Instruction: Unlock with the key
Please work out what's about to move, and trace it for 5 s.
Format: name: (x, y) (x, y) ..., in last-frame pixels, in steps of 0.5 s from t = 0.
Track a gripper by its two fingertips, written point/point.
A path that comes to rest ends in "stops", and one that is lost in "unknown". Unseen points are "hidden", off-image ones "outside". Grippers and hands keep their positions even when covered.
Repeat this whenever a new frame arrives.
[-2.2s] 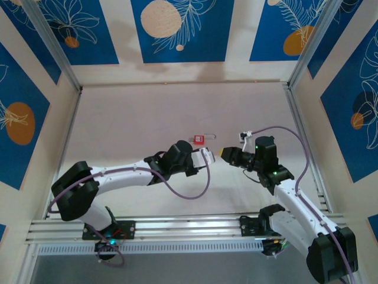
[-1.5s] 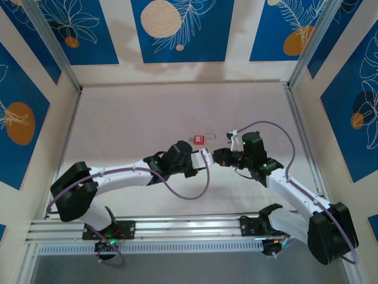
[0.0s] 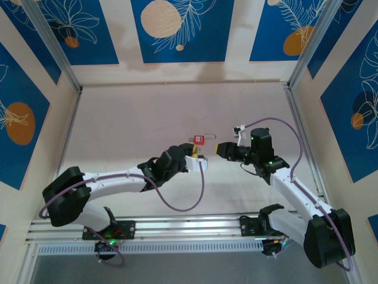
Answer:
brass padlock: (193, 151) (191, 151) (193, 152) (195, 152) (195, 152) (195, 151) (195, 151) (196, 151) (197, 152) (196, 155) (198, 158)
small silver key: (199, 151) (200, 154) (202, 155) (205, 157) (205, 156) (206, 156) (206, 156) (206, 156) (207, 157) (206, 159) (207, 161)
robot's left gripper: (195, 147)/(195, 152) (196, 151)/(196, 155) (199, 153)/(199, 157) (201, 153)/(199, 156) (202, 152)/(201, 156) (202, 153)/(201, 156) (202, 152)/(201, 155) (202, 152)/(201, 154) (203, 153)/(202, 156) (204, 155)/(203, 158) (203, 154)/(203, 161)
robot's right gripper: (215, 148)/(218, 148) (210, 146)/(213, 146) (207, 149)/(210, 148) (206, 151)/(209, 151) (205, 155)/(208, 154) (206, 155)/(207, 155) (206, 154)/(206, 154) (206, 154)/(206, 154) (205, 156)/(207, 156) (210, 154)/(214, 153) (210, 159)/(214, 159)

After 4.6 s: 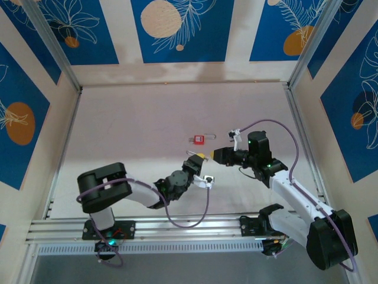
brass padlock: (196, 155) (198, 159) hidden hidden hidden hidden hidden (193, 161) stops
robot's left gripper: (203, 156)/(202, 159) (201, 157)/(201, 164) (197, 163)/(198, 170) (197, 164)/(197, 171) (197, 164)/(198, 171) (197, 161)/(198, 172) (185, 147)/(190, 160) (179, 149)/(183, 155) (168, 138)/(176, 145) (164, 141)/(173, 148) (164, 140)/(173, 147)
robot's right gripper: (211, 153)/(214, 153) (210, 158)/(214, 159) (208, 159)/(213, 160) (201, 167)/(205, 168) (196, 168)/(199, 168) (195, 167)/(196, 168) (197, 164)/(198, 164) (198, 161)/(199, 161) (198, 151)/(199, 151) (194, 154)/(195, 154) (193, 161)/(194, 161)

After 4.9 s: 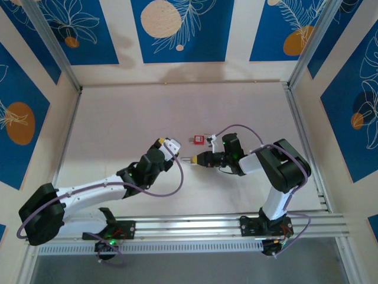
brass padlock: (190, 160) (190, 164) (189, 168) (192, 171) (193, 168) stops
robot's left gripper: (164, 141)/(173, 147) (165, 140)/(174, 147) (168, 143)/(176, 149) (177, 157)/(183, 164) (177, 155)/(184, 163) (167, 143)/(179, 153) (157, 139)/(172, 148) (151, 139)/(170, 150) (137, 132)/(160, 143) (140, 134)/(161, 149) (130, 139)/(152, 148)
robot's right gripper: (194, 160)/(194, 160) (194, 164)/(195, 164) (193, 168)/(194, 168) (195, 172)/(196, 172) (196, 167)/(197, 168) (195, 165)/(199, 166) (198, 160)/(206, 163) (203, 160)/(213, 162) (202, 136)/(220, 135) (212, 134)/(231, 132) (212, 152)/(229, 137)

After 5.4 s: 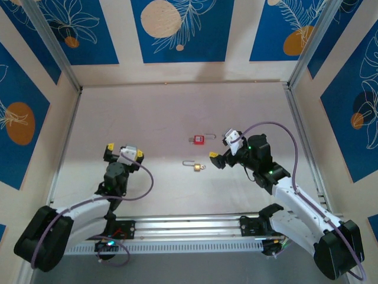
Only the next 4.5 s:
robot's left gripper: (114, 144)/(136, 149) (113, 140)/(134, 143) (114, 134)/(135, 136) stops
robot's right gripper: (212, 152)/(227, 136) (212, 153)/(227, 138) (212, 153)/(228, 137) (218, 156)/(234, 144) (230, 141)/(247, 133) (230, 138)/(246, 132) (235, 135)/(252, 132) (236, 133)/(254, 131) stops

